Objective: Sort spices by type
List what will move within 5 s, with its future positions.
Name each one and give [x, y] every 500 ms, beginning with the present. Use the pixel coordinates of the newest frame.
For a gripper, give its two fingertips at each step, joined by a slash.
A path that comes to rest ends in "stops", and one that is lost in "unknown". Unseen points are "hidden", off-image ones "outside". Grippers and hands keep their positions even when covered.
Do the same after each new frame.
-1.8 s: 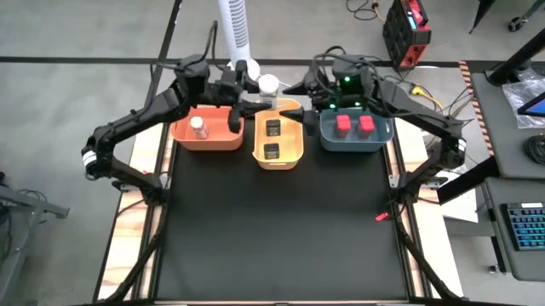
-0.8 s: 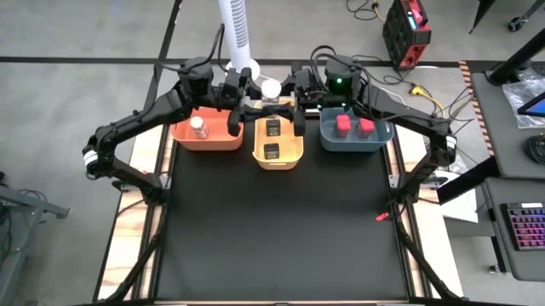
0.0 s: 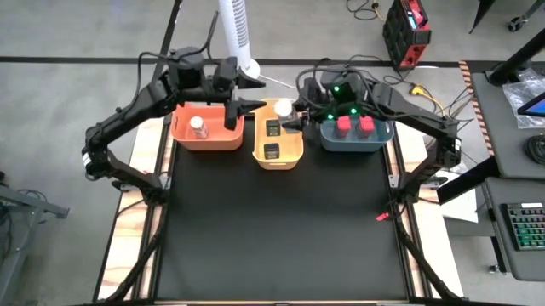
white-capped spice jar: [287, 116] [288, 114] [287, 115] [286, 116] [262, 113] [239, 110] [218, 110] [219, 120] [222, 124] stops
robot's left gripper: [265, 86]/[266, 102] [281, 100]/[280, 118] [291, 103]/[289, 120] [292, 106]/[291, 122] [290, 105]/[290, 116] [264, 98]/[268, 108] [220, 100]/[230, 103] [214, 109]/[223, 108] [216, 116]/[226, 116] stops
robot's right gripper: [284, 124]/[284, 112] [284, 123]/[285, 111] [283, 127]/[284, 115] [283, 125]/[284, 114] [282, 124]/[284, 111] [291, 121]/[296, 102] stops

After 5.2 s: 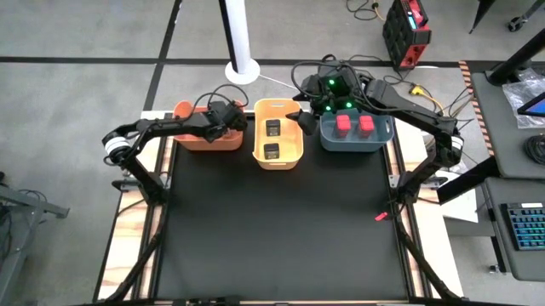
robot's left gripper: [219, 118]/[228, 118] [219, 118]/[229, 118] [218, 117]/[230, 117] [216, 116]/[228, 117] [221, 110]/[233, 113] [225, 124]/[230, 127] [214, 118]/[215, 118] [214, 123]/[214, 123] [218, 125]/[218, 125] [213, 126]/[213, 126] [233, 133]/[233, 133]

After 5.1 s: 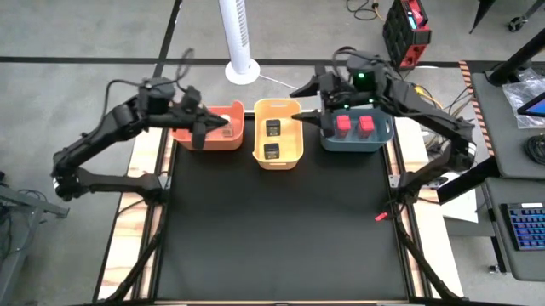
robot's left gripper: [229, 123]/[229, 123] [230, 124]/[230, 124] [212, 152]/[212, 152] [185, 160]/[185, 160] [202, 166]/[202, 166] [213, 175]/[213, 175] stops
robot's right gripper: [291, 117]/[290, 98] [314, 134]/[311, 114] [324, 175]/[319, 154] [352, 173]/[348, 150] [356, 184]/[352, 162] [348, 186]/[345, 166] stops

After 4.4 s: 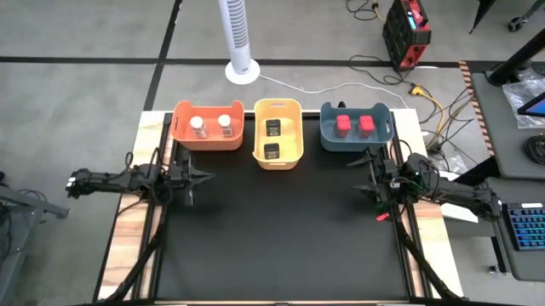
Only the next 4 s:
robot's right gripper: [347, 187]/[343, 168] [347, 187]/[343, 168] [348, 188]/[343, 169] [355, 208]/[346, 187] stops

